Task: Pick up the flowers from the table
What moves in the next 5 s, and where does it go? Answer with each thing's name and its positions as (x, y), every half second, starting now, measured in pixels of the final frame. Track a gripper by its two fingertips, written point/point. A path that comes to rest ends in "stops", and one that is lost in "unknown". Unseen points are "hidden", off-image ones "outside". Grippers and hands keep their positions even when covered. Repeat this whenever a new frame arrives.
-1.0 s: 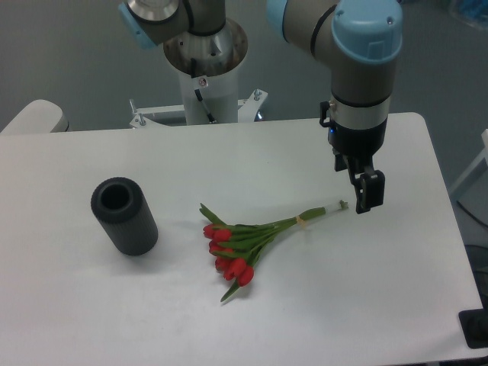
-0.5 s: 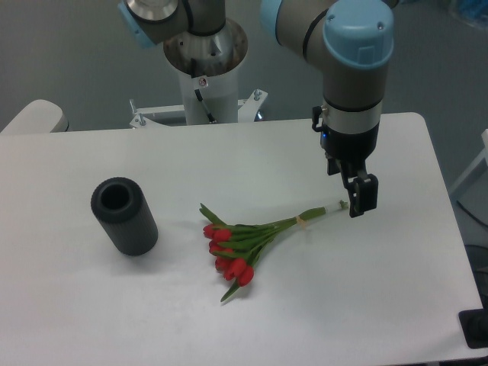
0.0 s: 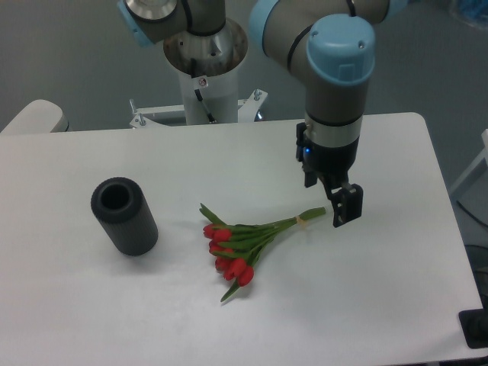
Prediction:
bouquet of red tulips: (255, 240) (255, 240) (255, 240) (255, 240) (255, 240) (256, 243) (257, 246) (243, 249) (219, 252) (213, 244) (213, 241)
gripper: (339, 222)/(312, 187) (310, 233)/(277, 202) (290, 242)/(263, 211) (282, 244)/(255, 216) (274, 250)/(247, 224) (271, 249)/(248, 225) (265, 244)/(259, 238) (266, 255)/(261, 250) (240, 258)/(233, 252) (236, 249)/(229, 243) (237, 250)/(229, 243)

